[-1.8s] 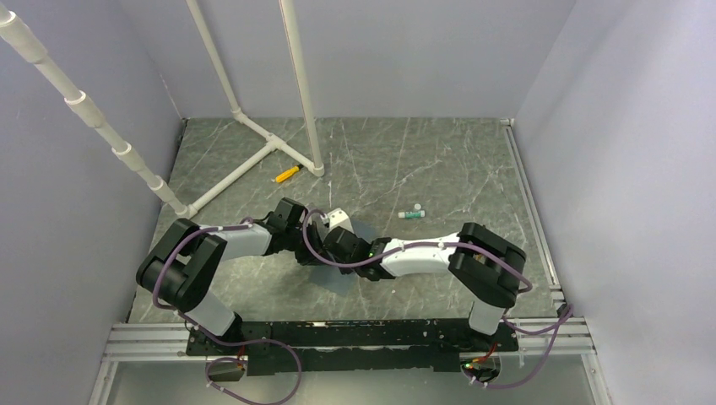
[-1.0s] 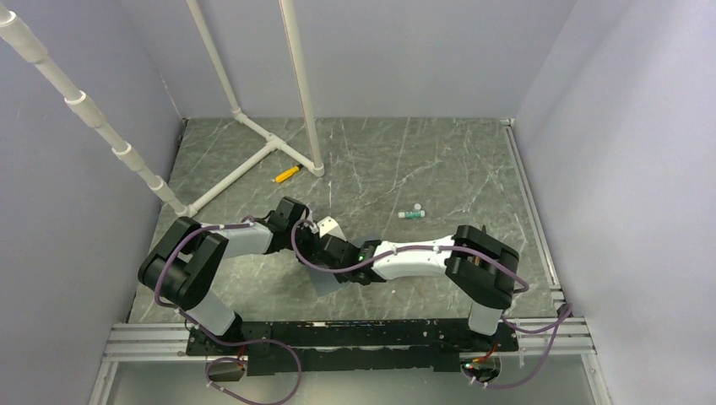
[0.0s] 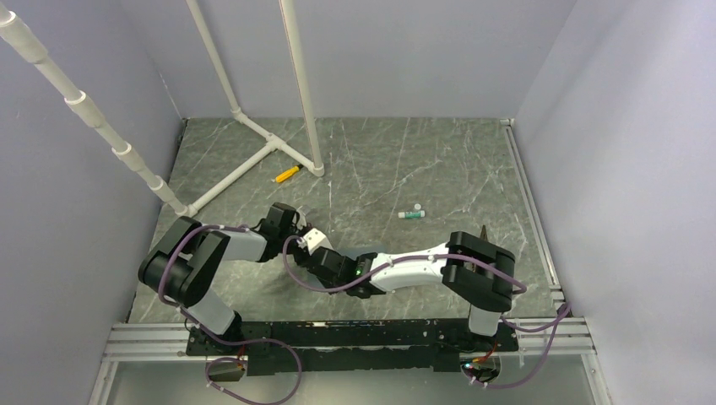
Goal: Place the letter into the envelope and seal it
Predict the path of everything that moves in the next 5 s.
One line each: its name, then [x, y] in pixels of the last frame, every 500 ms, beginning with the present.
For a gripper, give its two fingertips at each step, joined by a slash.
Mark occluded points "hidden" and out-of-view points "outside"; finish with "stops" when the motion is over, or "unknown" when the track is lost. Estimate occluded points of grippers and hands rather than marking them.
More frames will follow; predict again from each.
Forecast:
green and white glue stick: [412, 214] [412, 214] [412, 214] [412, 214] [412, 214] [412, 215] [414, 220] [400, 205] [371, 188] [365, 189] [363, 200]
robot's left gripper: [331, 262]/[331, 262] [331, 261]/[332, 261] [326, 222]/[339, 218] [298, 210]/[324, 204] [293, 211]/[320, 205] [292, 211]/[319, 206] [296, 214]/[322, 209] [329, 209]/[347, 207] [358, 202]/[366, 205] [368, 197]/[369, 197] [367, 205]/[367, 206]
robot's right gripper: [324, 281]/[327, 278] [327, 291]/[334, 284] [385, 236]/[406, 236] [415, 213]/[438, 222] [408, 206]/[425, 213] [408, 210]/[422, 216] [413, 220]/[418, 222] [396, 200]/[400, 202] [368, 185]/[370, 185] [362, 187]/[363, 187] [358, 184]/[368, 185]

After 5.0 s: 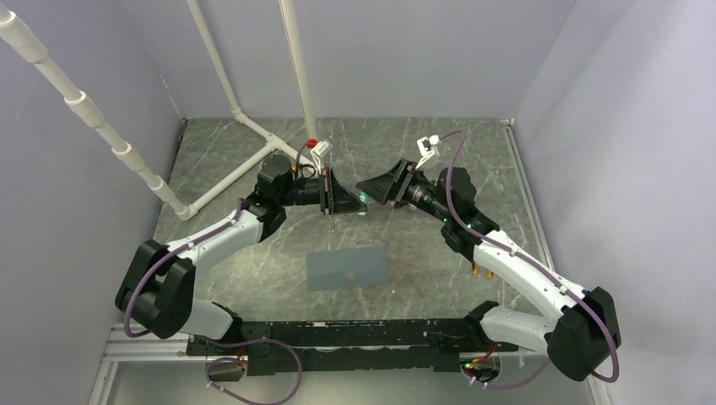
green and white glue stick: [362, 201] [361, 205] [361, 207] [361, 208] [361, 210] [355, 211] [351, 204] [350, 205] [351, 220] [352, 214] [350, 214]
robot's left gripper: [366, 206]/[366, 207] [361, 213]/[361, 213] [361, 211]/[361, 212] [362, 205]/[365, 207] [367, 210]/[367, 211] [362, 212]/[363, 214] [356, 203]/[358, 204] [355, 203]/[357, 205] [359, 231]/[359, 233] [357, 212]/[359, 215] [354, 202]/[356, 205]
robot's right gripper: [358, 183]/[369, 184] [358, 183]/[365, 183] [359, 187]/[362, 187] [357, 191]/[360, 190] [358, 194]/[360, 192] [353, 199]/[361, 188] [349, 185]/[363, 185] [350, 188]/[354, 188] [355, 219]/[355, 216] [349, 191]/[365, 184] [348, 187]/[354, 186]

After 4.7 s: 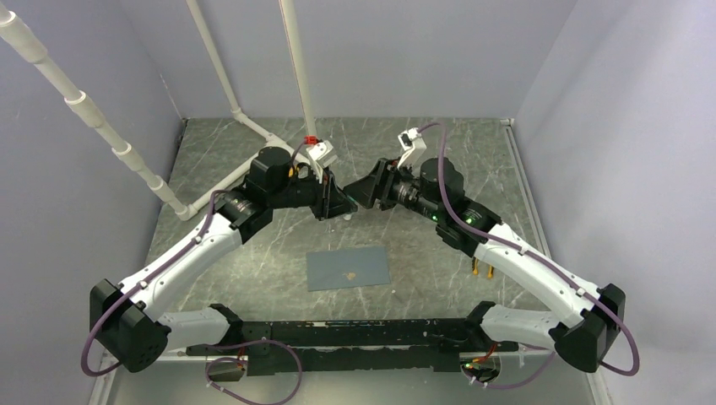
green and white glue stick: [350, 206] [350, 221] [349, 232] [348, 221] [347, 211] [348, 220] [349, 203] [348, 186] [348, 178] [347, 194] [347, 217]
robot's left gripper: [354, 204]/[356, 206] [353, 205]/[355, 207] [353, 243]/[352, 246] [354, 218]/[355, 222] [352, 209]/[354, 212] [353, 214]/[355, 217] [355, 214]/[356, 218] [354, 179]/[356, 181] [352, 178]/[354, 179] [341, 184]/[357, 190] [340, 213]/[349, 218]
robot's right gripper: [346, 187]/[360, 185] [347, 189]/[352, 188] [350, 232]/[349, 225] [345, 194]/[353, 189] [341, 192]/[353, 188] [347, 201]/[349, 199] [355, 206]/[367, 187] [339, 210]/[360, 197] [341, 190]/[349, 185] [344, 203]/[348, 197] [347, 226]/[349, 219]

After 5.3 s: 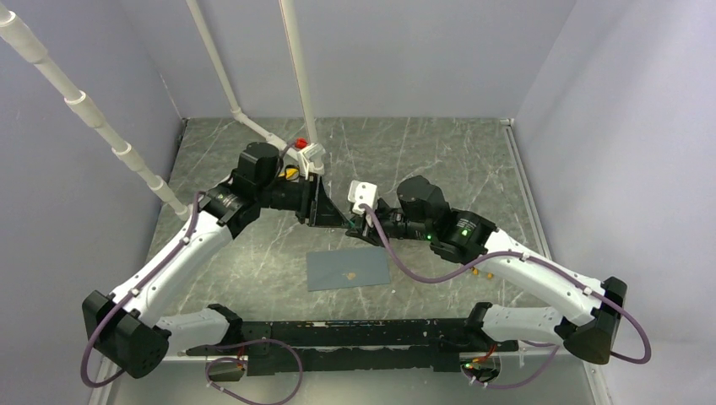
green and white glue stick: [348, 223] [347, 224] [305, 203] [305, 202] [306, 202] [316, 199] [336, 195] [352, 191] stops
small white cap: hidden hidden hidden [414, 205] [414, 205] [404, 196] [384, 181] [372, 196] [370, 200] [371, 194] [368, 192]
robot's left gripper: [343, 220]/[348, 223] [344, 222]/[347, 222] [302, 201]/[307, 200] [305, 201]/[310, 201] [307, 200]/[311, 200] [308, 200]/[313, 200] [338, 194]/[341, 194] [354, 191]/[356, 191] stops
robot's right gripper: [347, 231]/[349, 224] [344, 242]/[352, 214] [386, 202]/[411, 197] [407, 201]/[426, 202] [411, 203]/[421, 203] [413, 205]/[418, 205] [384, 176]/[387, 175] [371, 201]/[372, 198] [372, 199]/[374, 196] [371, 195]/[373, 192] [370, 191]/[372, 188]

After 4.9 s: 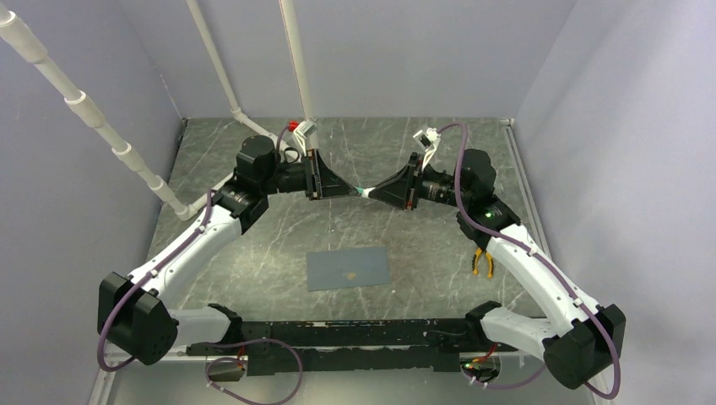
green and white glue stick: [352, 190] [350, 183] [346, 173] [343, 169] [342, 164] [337, 185] [323, 199] [310, 199] [310, 188] [311, 179] [311, 179]
small white cap: [368, 192] [365, 186] [361, 174] [356, 169] [357, 164] [349, 186] [334, 199] [320, 200] [320, 188] [320, 180] [320, 180]
robot's left gripper: [355, 191]/[357, 191] [354, 185]/[355, 185] [348, 173]/[349, 174] [346, 170]/[346, 172] [350, 166]/[350, 168] [354, 186]/[357, 187] [324, 215]/[326, 212] [312, 203]/[314, 199] [293, 204]/[309, 185] [273, 192]/[302, 180] [220, 208]/[256, 198]
robot's right gripper: [370, 192]/[372, 189] [368, 185]/[370, 183] [363, 174]/[364, 173] [356, 170]/[355, 169] [354, 165]/[353, 165] [365, 175]/[373, 178] [383, 192]/[398, 199] [386, 194]/[400, 200] [387, 198]/[407, 207] [413, 195]/[443, 209] [450, 192]/[485, 204]

